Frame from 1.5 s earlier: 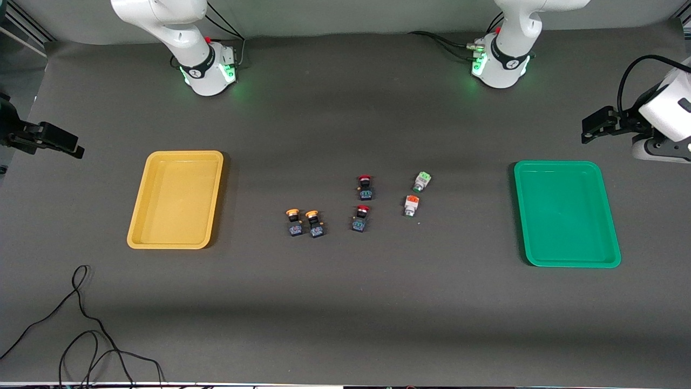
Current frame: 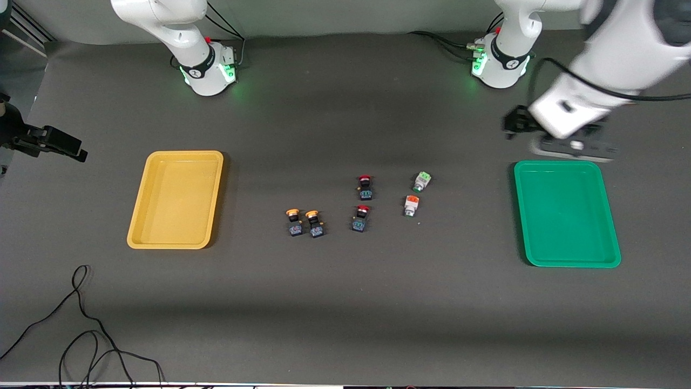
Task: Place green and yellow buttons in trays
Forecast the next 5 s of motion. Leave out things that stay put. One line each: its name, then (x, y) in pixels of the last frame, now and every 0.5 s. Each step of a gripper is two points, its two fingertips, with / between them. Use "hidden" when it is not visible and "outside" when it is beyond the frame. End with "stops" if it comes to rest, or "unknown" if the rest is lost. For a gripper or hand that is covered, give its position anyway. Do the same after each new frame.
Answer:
white button with green cap: (422, 182) (422, 182) (422, 182) (422, 182) hidden hidden hidden hidden (544, 213) stops
black button with yellow cap: (294, 221) (294, 221) (294, 221) (294, 221) (294, 221) (294, 221) (292, 221) (244, 221) (196, 220) (181, 218) (192, 216)
robot's left gripper: (511, 136)/(554, 141) (446, 125)/(485, 132) (422, 148)/(454, 156) (413, 169)/(441, 178) (408, 172)/(434, 181) (415, 178)/(426, 181) (438, 187)/(452, 187) (543, 193)/(558, 191) (543, 210)/(556, 209) (547, 206)/(577, 205) (500, 204)/(534, 200)
robot's right gripper: (41, 153)/(83, 158) (60, 159)/(102, 162) (141, 186)/(178, 188) (223, 207)/(254, 209) (258, 220)/(287, 222) (276, 227)/(303, 229) (282, 230)/(298, 231) (264, 236)/(277, 238) (194, 225)/(208, 225) (173, 227)/(186, 226) (185, 221)/(200, 220)

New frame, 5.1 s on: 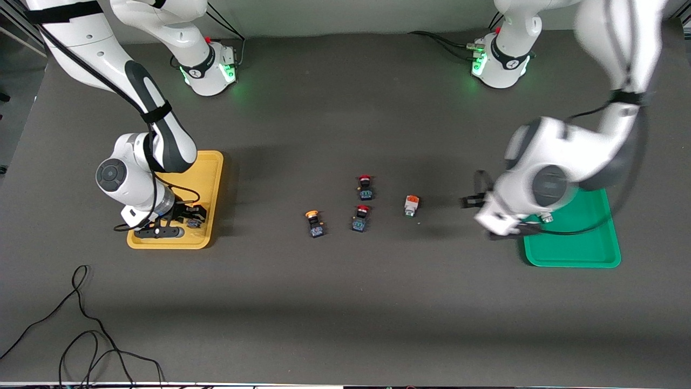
white button with orange cap: (411, 205) hidden hidden hidden hidden hidden (575, 215) stops
black button with yellow cap: (314, 224) (314, 224) (314, 224) (314, 224) (314, 224) hidden hidden hidden hidden (213, 216) (181, 217)
robot's left gripper: (470, 203)/(503, 198) (409, 204)/(439, 204) (396, 198)/(423, 202) (409, 205)/(421, 206) (489, 207)/(504, 205) (589, 210)/(604, 209) (569, 211)/(586, 211) (608, 203)/(646, 202) (631, 157)/(678, 158) (596, 142)/(645, 146) (588, 144)/(635, 148)
robot's right gripper: (182, 221)/(202, 220) (171, 218)/(199, 219) (243, 214)/(271, 222) (290, 225)/(316, 234) (296, 227)/(322, 236) (296, 231)/(324, 234) (299, 235)/(324, 233) (305, 240)/(317, 239) (275, 235)/(289, 237) (191, 227)/(205, 226) (137, 228)/(151, 226)

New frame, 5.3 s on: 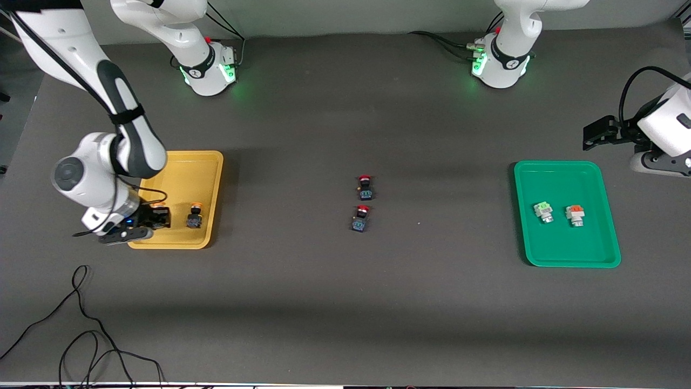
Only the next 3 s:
robot's right gripper: (154, 227)/(167, 225) (158, 227)/(176, 225) (128, 211)/(158, 208) (45, 172)/(83, 173) (9, 142)/(50, 147) stops

